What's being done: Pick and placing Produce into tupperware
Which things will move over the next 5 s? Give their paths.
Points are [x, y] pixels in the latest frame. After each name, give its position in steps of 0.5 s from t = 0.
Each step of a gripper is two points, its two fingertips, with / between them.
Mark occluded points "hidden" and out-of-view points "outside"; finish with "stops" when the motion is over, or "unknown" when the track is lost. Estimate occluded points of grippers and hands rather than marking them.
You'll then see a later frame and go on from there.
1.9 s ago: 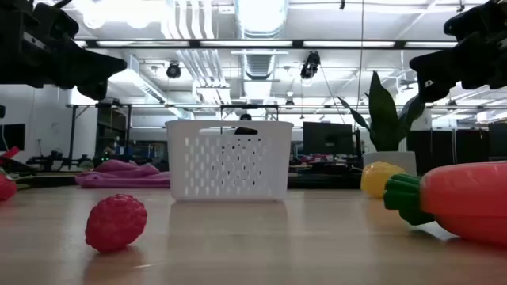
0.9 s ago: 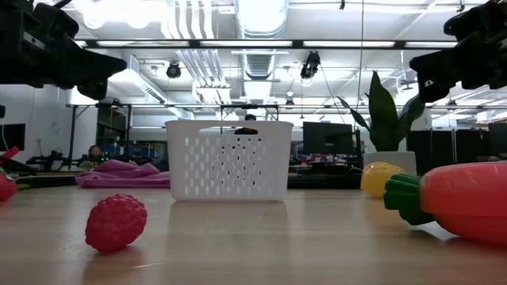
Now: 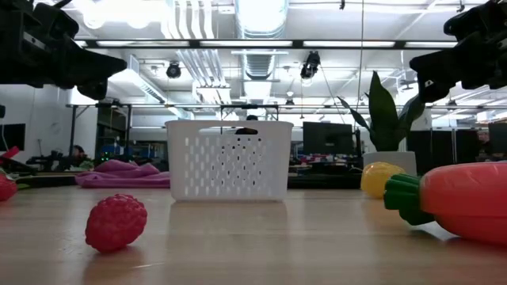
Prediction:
robot's left gripper: [123, 67]/[123, 67] [123, 67]/[123, 67] [123, 67]/[123, 67] [123, 67]/[123, 67] [123, 67]/[123, 67] [128, 58]/[128, 58] [134, 67]/[129, 57] [134, 63]/[128, 47] stops
robot's right gripper: [410, 65]/[410, 65] [410, 65]/[410, 65] [410, 65]/[410, 65] [410, 65]/[410, 65] [409, 59]/[409, 59] [411, 24]/[408, 28] [400, 44]/[386, 65] [384, 95]/[375, 107] [381, 150]/[372, 151] [387, 176]/[377, 173] [392, 197]/[382, 190]

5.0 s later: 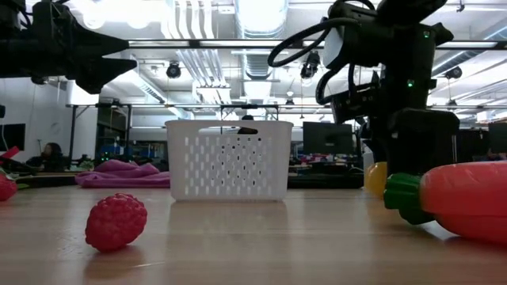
yellow toy pineapple: [391, 180] [386, 172] [303, 89] [277, 109] [252, 128] [244, 156] [242, 174] stops
robot's right gripper: [392, 197]/[382, 190] [382, 184]/[376, 180] [289, 93]/[289, 99] [237, 101]/[241, 102] [240, 141]/[243, 138] [239, 140]/[244, 136] [253, 105]/[258, 106] [393, 49]/[386, 63] [458, 132]/[472, 136] [474, 172]/[488, 170] [489, 199]/[499, 191]

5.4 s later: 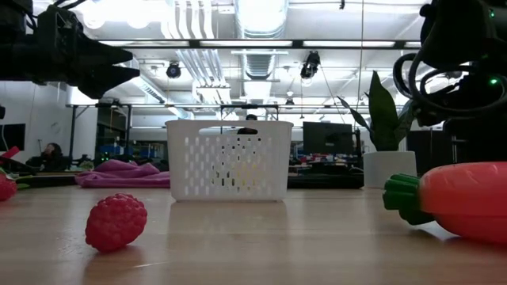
small dark red toy fruit: hidden hidden [332, 85] [272, 97] [263, 133] [263, 161] [264, 181] stops
robot's right gripper: [488, 199]/[495, 194] [452, 174]/[454, 173] [321, 80]/[322, 83] [264, 97]/[267, 98] [252, 128]/[254, 127] [257, 140]/[260, 138] [266, 138]/[270, 135] [372, 86]/[370, 92] [489, 124]/[505, 126] outside outside

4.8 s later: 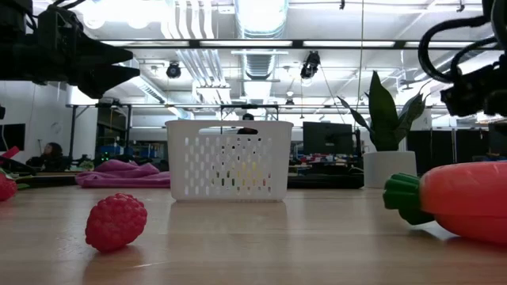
small red toy fruit: hidden hidden hidden hidden [307, 67] [277, 99] [247, 131] [220, 162] [211, 181] stops
robot's right gripper: outside outside outside [420, 149]/[421, 149] [285, 59]/[288, 62] [242, 97]/[245, 98] [218, 133]/[220, 133] [215, 142]/[223, 141] [253, 77]/[258, 87] outside/[435, 9] outside

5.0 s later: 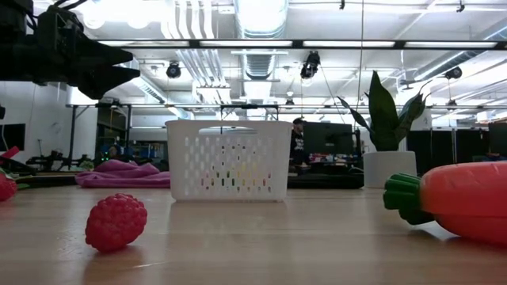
thin yellow toy produce: hidden hidden hidden hidden hidden hidden [428, 53] [324, 62] [274, 62] [237, 120] [231, 145]
robot's right gripper: outside outside outside outside outside outside [413, 48]/[413, 48] [311, 62]/[311, 62] [267, 60]/[268, 60] [229, 117]/[229, 117] [217, 140]/[217, 140]

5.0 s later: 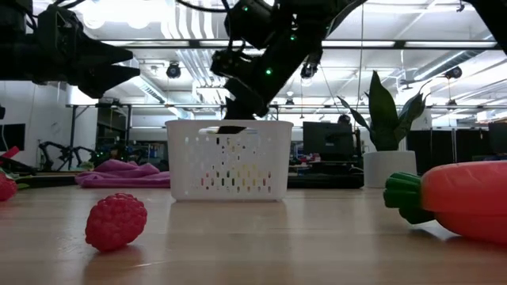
thin yellow toy produce: [231, 145] [211, 182] stops
orange toy carrot with green top: [461, 202] [461, 202] [461, 202] [461, 202] [461, 202] [461, 202] [461, 202] [461, 201] [421, 174] [355, 130] [256, 55]
robot's right gripper: [217, 140]/[217, 140] [218, 132]/[225, 133] outside/[270, 8] outside/[392, 24] [429, 85]/[432, 116] [452, 120]/[460, 152] [487, 245]/[481, 226] [502, 244]/[491, 227] outside/[498, 224] [365, 172]/[374, 171] [210, 50]/[226, 56]

